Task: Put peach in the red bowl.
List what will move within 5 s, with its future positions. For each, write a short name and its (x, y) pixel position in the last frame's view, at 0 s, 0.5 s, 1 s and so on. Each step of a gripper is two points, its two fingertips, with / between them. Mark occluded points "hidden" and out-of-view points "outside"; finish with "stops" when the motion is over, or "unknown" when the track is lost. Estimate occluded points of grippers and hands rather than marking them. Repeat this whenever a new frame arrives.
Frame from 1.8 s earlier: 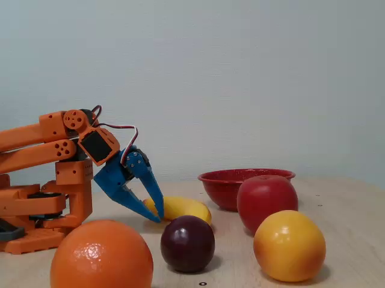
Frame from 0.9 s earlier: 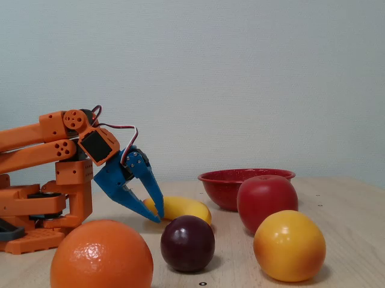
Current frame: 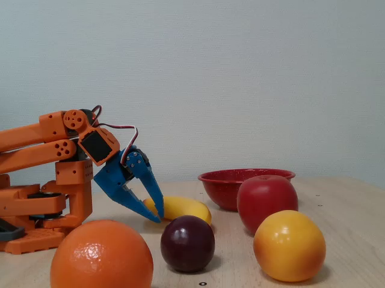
gripper: (154, 235)/(154, 235) (154, 235)/(154, 235) (151, 230)/(151, 230) (158, 184)/(158, 184) (171, 155)/(171, 155) (188, 162)/(188, 162) (193, 183)/(261, 177) (205, 212)/(286, 214) (225, 231)/(309, 233) (231, 240)/(315, 243) (239, 255)/(324, 258)

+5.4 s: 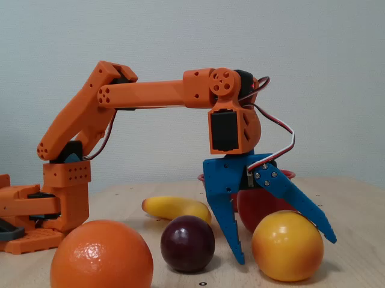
yellow-orange peach: (288, 246) (277, 245) (277, 245) (277, 245) (271, 241) (267, 185) (261, 147) (253, 116) (247, 91) (245, 99) (248, 139)
gripper: (242, 257)/(324, 258) (242, 259)/(314, 260) (242, 261)/(311, 261) (242, 261)/(311, 261) (239, 258)/(308, 258) (245, 192)/(313, 175) (214, 155)/(276, 133) (189, 144)/(246, 118) (238, 109)/(276, 76) (235, 117)/(264, 91) (235, 151)/(264, 132)

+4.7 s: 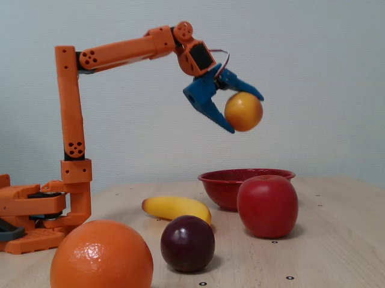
yellow-orange peach: (244, 112) (251, 157) (250, 178) (246, 184) (244, 186) stops
gripper: (234, 130)/(263, 107) (239, 168)/(268, 152) (236, 193)/(266, 181) (231, 189)/(260, 175) (241, 154)/(253, 144) (237, 123)/(237, 123) (191, 117)/(191, 117) (147, 155)/(147, 155) (151, 207)/(151, 207) (149, 236)/(149, 236) (150, 236)/(150, 236)

